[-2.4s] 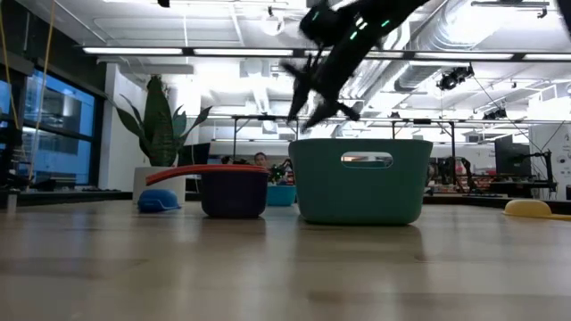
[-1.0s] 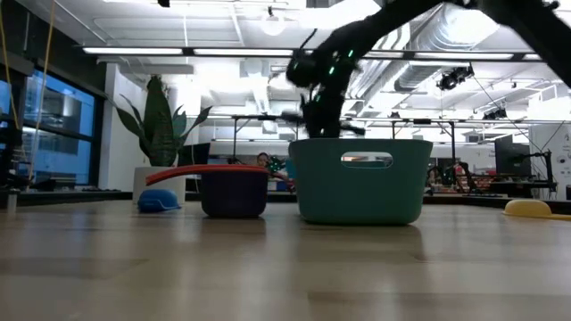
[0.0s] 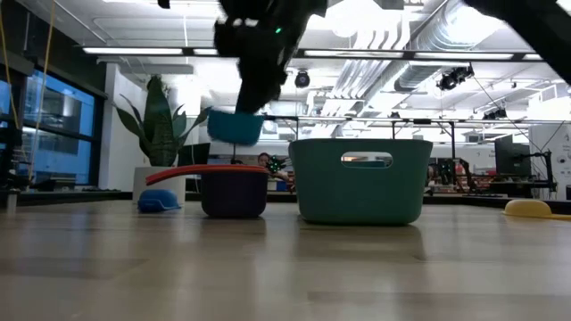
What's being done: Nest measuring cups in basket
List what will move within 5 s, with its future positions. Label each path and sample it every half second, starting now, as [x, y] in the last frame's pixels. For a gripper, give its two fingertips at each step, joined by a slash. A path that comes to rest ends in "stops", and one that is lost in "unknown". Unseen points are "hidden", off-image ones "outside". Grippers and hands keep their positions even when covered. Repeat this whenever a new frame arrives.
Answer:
teal measuring cup: [235, 128] [228, 140] [223, 146] [223, 153] [223, 168] [223, 177] stops
robot's right gripper: [237, 122]/[237, 122] [241, 142]/[241, 142] [240, 142]/[241, 143] [240, 142]/[241, 142] [239, 140]/[246, 145] [292, 114]/[294, 122] [332, 76]/[338, 93] [334, 77]/[341, 93] [334, 79]/[342, 94] stops

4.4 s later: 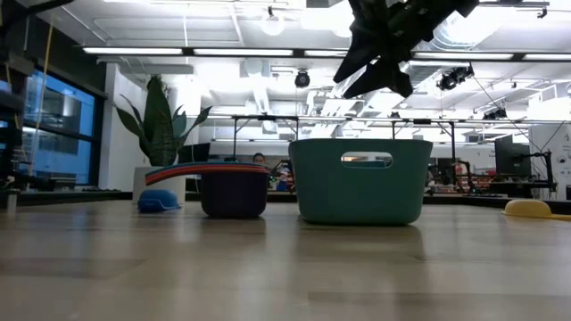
lime green measuring cup: hidden hidden [45, 76] [147, 71] [210, 86] [214, 123] [218, 136] [225, 155] [232, 171] stops
robot's left gripper: outside outside [25, 81]/[23, 81] [191, 67]/[190, 67] [199, 89]/[198, 89] [202, 128]/[201, 128] [211, 138]/[210, 139] [218, 151]/[212, 153] [230, 141]/[219, 145] [198, 111]/[198, 112] [178, 164]/[178, 164]
robot's right gripper: [334, 81]/[343, 96] [334, 82]/[343, 96] [334, 82]/[343, 96] [330, 78]/[339, 92] [310, 46]/[317, 63] [311, 48]/[318, 65] [313, 51]/[320, 68] [313, 53]/[321, 70] [313, 53]/[321, 69] [300, 28]/[305, 48] [266, 108]/[267, 109]

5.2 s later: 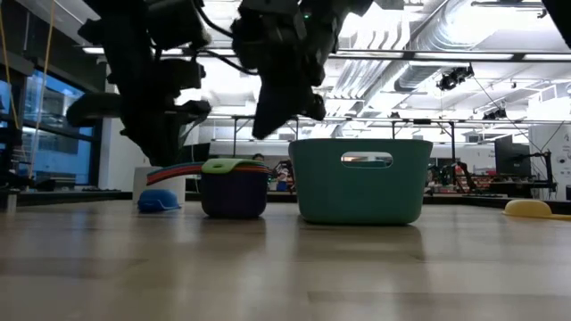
robot's left gripper: [174, 172]/[174, 172] [166, 188]/[166, 188] [178, 174]/[178, 174] [177, 171]/[177, 171] [170, 162]/[170, 162] [166, 145]/[166, 145] [169, 189]/[169, 189] [184, 182]/[184, 182] [178, 133]/[178, 133] [210, 13]/[210, 13] [238, 26]/[238, 26]
robot's right gripper: [256, 139]/[257, 139] [251, 174]/[251, 174] [232, 165]/[232, 165] [233, 164]/[233, 164] [228, 160]/[228, 160] [234, 140]/[234, 140] [213, 156]/[213, 156] [219, 162]/[219, 162] [313, 126]/[313, 126] [388, 87]/[388, 87] [381, 64]/[381, 64]

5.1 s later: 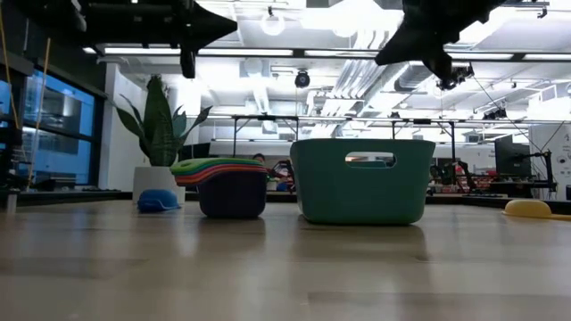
blue measuring cup: [158, 202] [158, 202] [158, 202] [158, 202] [158, 202] [158, 202] [158, 202] [158, 202] [158, 202] [162, 200] [167, 179]
robot's left gripper: [238, 27]/[238, 27] [213, 0]/[213, 0] outside outside outside outside [174, 86]/[173, 81] [158, 163]/[142, 159] [164, 198]/[149, 206] [161, 207]/[157, 211] [169, 175]/[169, 175]
robot's right gripper: [375, 62]/[375, 62] [363, 43]/[363, 43] [398, 114]/[413, 118] [549, 179]/outside [565, 212]/outside [454, 187]/[484, 191] [365, 104]/[385, 113] [369, 106]/[388, 115] stops

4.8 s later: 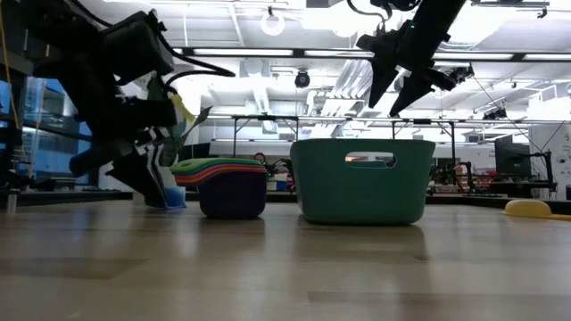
blue measuring cup: [166, 199] [170, 150] [206, 80] [207, 76] [235, 87] [238, 109] [230, 135] [233, 139] [226, 148] [216, 164] [216, 164]
robot's left gripper: [162, 201]/[162, 202] [176, 109]/[176, 109] outside [171, 22]/[171, 22] [195, 34]/[195, 34] [188, 72]/[188, 72] [188, 86]/[189, 85] [191, 95]/[194, 82] [182, 101]/[192, 69] [171, 103]/[181, 71] [180, 124]/[181, 124]
robot's right gripper: [370, 107]/[389, 115] [369, 107]/[388, 114] [368, 106]/[386, 113] [369, 106]/[385, 113] [368, 106]/[384, 114] [367, 105]/[384, 114] [366, 105]/[384, 114] [367, 105]/[384, 114] [367, 105]/[384, 114] [366, 104]/[383, 114] [361, 101]/[378, 111]

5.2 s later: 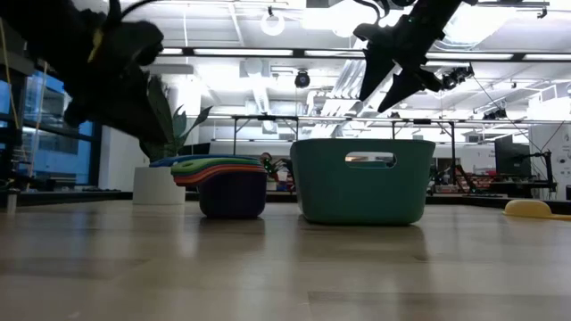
yellow measuring cup: [537, 210] [537, 210] [537, 210] [537, 210] [537, 210] [538, 209] [542, 204] [514, 182] [463, 149] [369, 50] [296, 52]
robot's left gripper: [166, 145]/[166, 145] [168, 178]/[168, 178] [188, 151]/[188, 151] [180, 84]/[180, 84] outside outside outside outside outside outside outside
robot's right gripper: [360, 100]/[377, 111] [359, 100]/[376, 110] [359, 100]/[376, 110] [383, 112]/[398, 121] outside outside outside outside [514, 157]/[514, 157] [404, 21]/[404, 21] [305, 11]/[305, 11]

